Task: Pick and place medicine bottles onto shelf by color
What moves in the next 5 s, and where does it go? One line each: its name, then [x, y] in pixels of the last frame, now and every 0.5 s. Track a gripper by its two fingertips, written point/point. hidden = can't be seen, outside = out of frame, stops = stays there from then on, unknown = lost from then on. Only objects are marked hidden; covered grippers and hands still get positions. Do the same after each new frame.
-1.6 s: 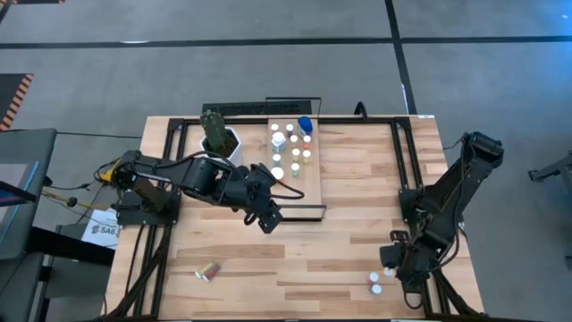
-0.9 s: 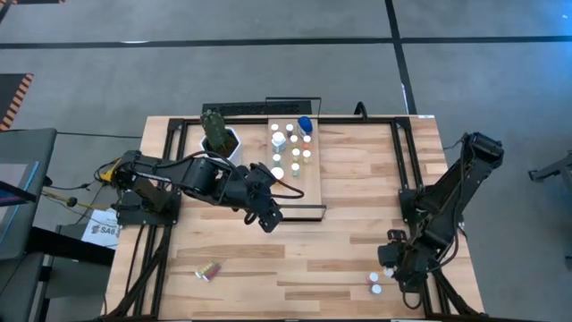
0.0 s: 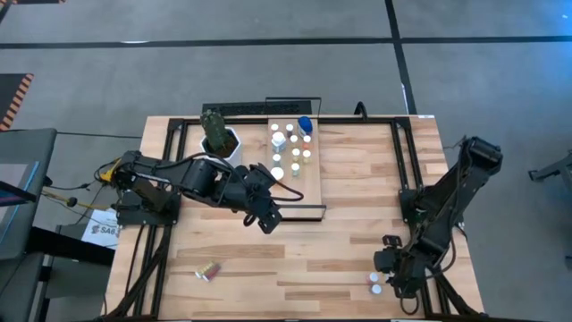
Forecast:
robot's left gripper: [271, 194]/[280, 206] [271, 194]/[280, 206] [271, 196]/[279, 208] [269, 202]/[277, 215] [266, 214]/[273, 228] [261, 189]/[270, 201] [261, 173]/[273, 181] [257, 169]/[269, 177] [248, 164]/[259, 172] [244, 163]/[255, 172] [241, 152]/[251, 163]
robot's right gripper: [385, 283]/[383, 267] [385, 280]/[383, 265] [388, 279]/[387, 271] [379, 268]/[380, 260] [352, 234]/[354, 227] [340, 197]/[342, 191] [327, 174]/[331, 170] [314, 175]/[318, 171] [308, 176]/[312, 171] [309, 177]/[316, 169] [331, 185]/[336, 175]

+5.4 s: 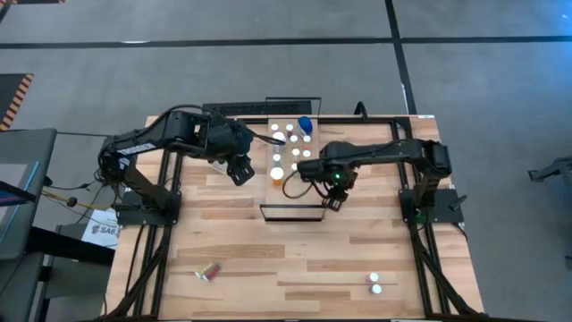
robot's left gripper: [242, 147]/[249, 160] [251, 144]/[258, 157] [265, 154]/[274, 163] [263, 180]/[271, 191] [253, 190]/[261, 203] [252, 191]/[259, 204] [252, 191]/[260, 204] [252, 191]/[260, 204] [252, 190]/[260, 203] [253, 184]/[262, 196] [253, 181]/[263, 191]
robot's right gripper: [346, 196]/[351, 186] [378, 217]/[384, 212] [384, 243]/[388, 236] [370, 260]/[376, 253] [359, 272]/[370, 266] [367, 280]/[380, 275] [369, 281]/[384, 277] [369, 280]/[383, 276] [372, 278]/[379, 275] [378, 247]/[385, 243] [363, 205]/[369, 199]

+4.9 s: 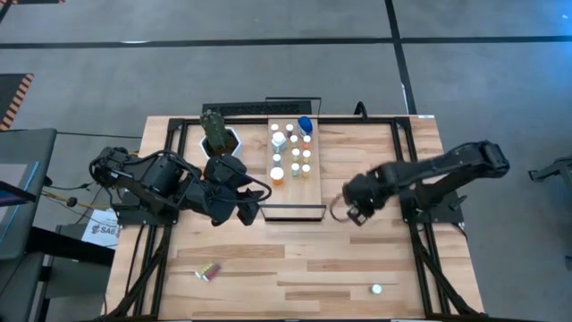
robot's left gripper: [253, 181]/[263, 191] [249, 175]/[259, 186] [243, 173]/[252, 186] [240, 173]/[248, 186] [240, 172]/[248, 185] [239, 173]/[249, 185] [234, 196]/[244, 206] [203, 243]/[216, 249] [200, 262]/[211, 269] stops
robot's right gripper: [366, 211]/[372, 205] [342, 187]/[348, 182] [319, 184]/[324, 179] [315, 189]/[320, 183] [308, 188]/[314, 181] [309, 187]/[317, 177] [317, 169]/[323, 159] [335, 178]/[339, 166] [335, 189]/[338, 177] [330, 188]/[336, 177] [329, 188]/[335, 177]

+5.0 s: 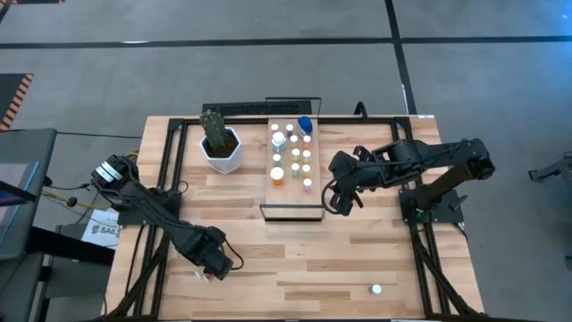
yellow pill bottle with white cap: [205, 269] [205, 269] [205, 269] [205, 269] [205, 269] hidden [219, 157] [223, 157] [244, 181] [273, 208] [274, 216]
robot's left gripper: [204, 260]/[212, 266] [205, 261]/[212, 267] [203, 261]/[211, 267] [205, 260]/[212, 266] [204, 263]/[210, 267] [212, 250]/[216, 252] [234, 181]/[236, 182] [223, 131]/[224, 135] [250, 168]/[253, 179] [274, 204]/[275, 215] [275, 214]/[275, 225]
robot's right gripper: [329, 188]/[335, 177] [330, 188]/[336, 177] [330, 188]/[336, 177] [330, 188]/[336, 177] [330, 188]/[336, 177] [330, 187]/[335, 176] [317, 179]/[320, 165] [305, 180]/[305, 160] [305, 175]/[301, 158] [307, 196]/[295, 184] [305, 197]/[293, 186]

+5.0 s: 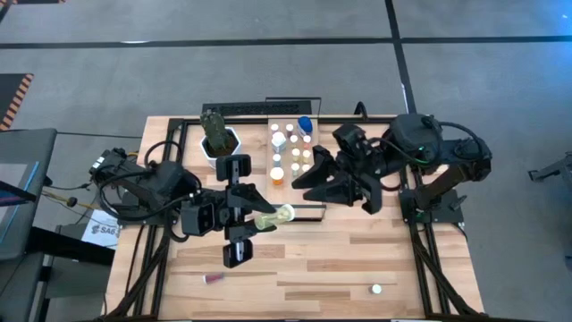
yellow pill bottle with white cap: [274, 216] [278, 218] [279, 212] [281, 207] [282, 210] [279, 215] [281, 216] [283, 216] [289, 208] [288, 213] [291, 209]
robot's left gripper: [275, 214]/[275, 225] [278, 217]/[279, 228] [278, 210]/[278, 221] [283, 200]/[282, 211] [283, 205]/[282, 216] [280, 209]/[278, 220] [281, 213]/[279, 224] [286, 212]/[284, 223] [290, 205]/[289, 216] [289, 209]/[288, 220] [294, 203]/[292, 214]
robot's right gripper: [305, 197]/[293, 186] [298, 205]/[283, 198] [300, 213]/[285, 206] [303, 217]/[288, 211] [311, 228]/[296, 222] [313, 229]/[297, 223] [313, 210]/[296, 205] [304, 201]/[290, 196] [306, 202]/[291, 196] [314, 209]/[297, 203] [303, 202]/[290, 193]

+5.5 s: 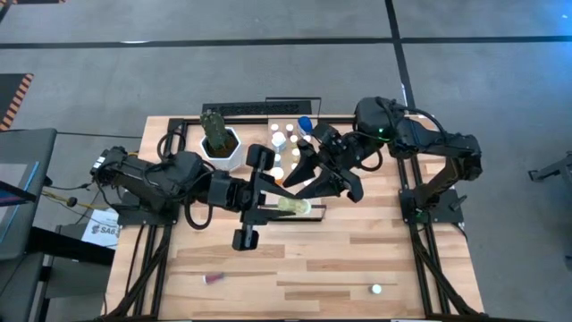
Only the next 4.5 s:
yellow pill bottle with white cap: [294, 206] [298, 176] [303, 175] [303, 175] [304, 176] [312, 180] [329, 190] [327, 204] [324, 207] [323, 206]
robot's left gripper: [297, 197]/[296, 208] [300, 170]/[300, 179] [306, 168]/[307, 176] [306, 169]/[307, 177] [306, 169]/[307, 177] [307, 174]/[309, 188] [311, 190]/[315, 205] [316, 194]/[319, 210] stops
robot's right gripper: [297, 199]/[285, 187] [305, 194]/[298, 174] [299, 188]/[296, 166] [298, 189]/[295, 168] [297, 185]/[296, 172] [312, 185]/[311, 174] [326, 199]/[326, 189] [330, 215]/[329, 205] [327, 215]/[325, 205] [325, 212]/[323, 202]

